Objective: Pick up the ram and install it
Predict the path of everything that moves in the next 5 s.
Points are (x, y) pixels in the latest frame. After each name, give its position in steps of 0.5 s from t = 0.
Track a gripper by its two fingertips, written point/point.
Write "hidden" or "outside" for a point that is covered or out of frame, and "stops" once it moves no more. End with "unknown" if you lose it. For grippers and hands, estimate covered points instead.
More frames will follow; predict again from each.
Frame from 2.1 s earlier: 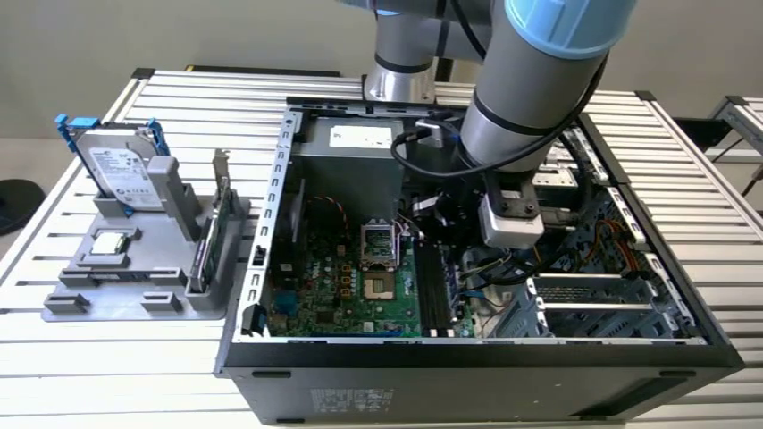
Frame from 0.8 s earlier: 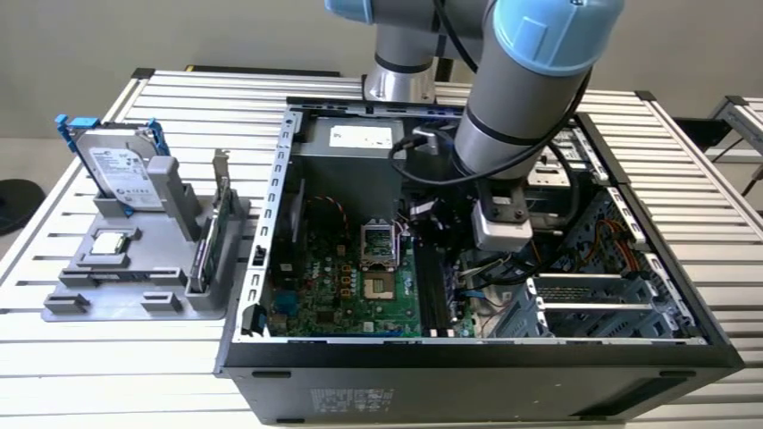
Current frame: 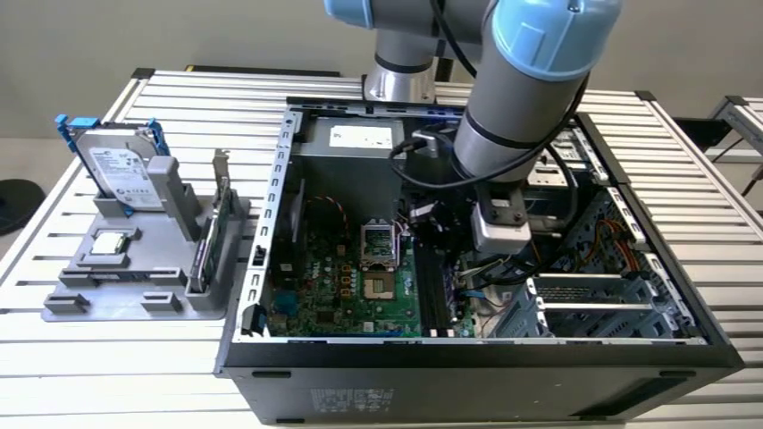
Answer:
gripper: (446, 263)/(446, 263) (446, 265)/(446, 265) (446, 269)/(446, 269) (446, 273)/(446, 273) stops

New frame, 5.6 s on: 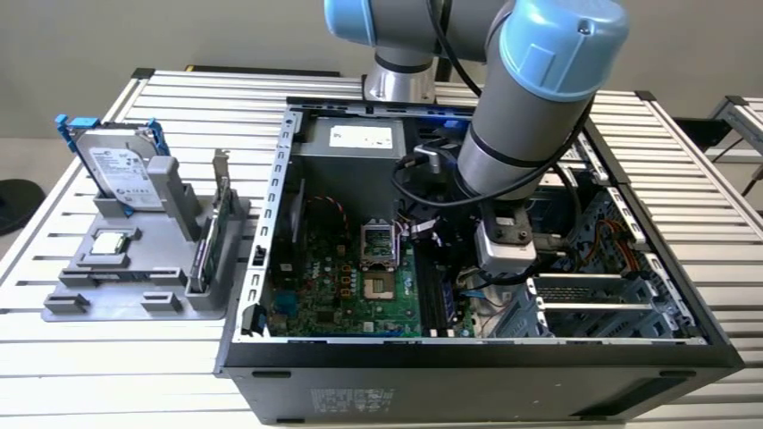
gripper: (446, 278)/(446, 278) (446, 278)/(446, 278) (446, 278)/(446, 278) (446, 278)/(446, 278) (446, 279)/(446, 279) (446, 280)/(446, 280) (446, 280)/(446, 280) (415, 273)/(481, 277) (415, 270)/(482, 275) (417, 264)/(485, 269) (418, 259)/(488, 264)

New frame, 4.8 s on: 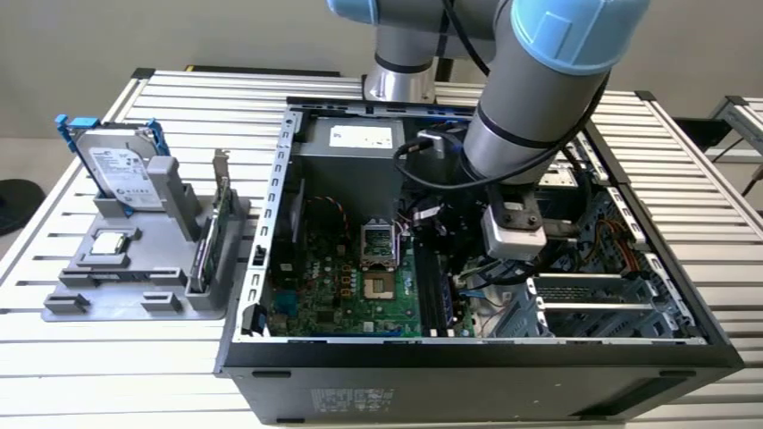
gripper: (418, 260)/(487, 265) (418, 259)/(488, 265) (451, 268)/(451, 268) stops

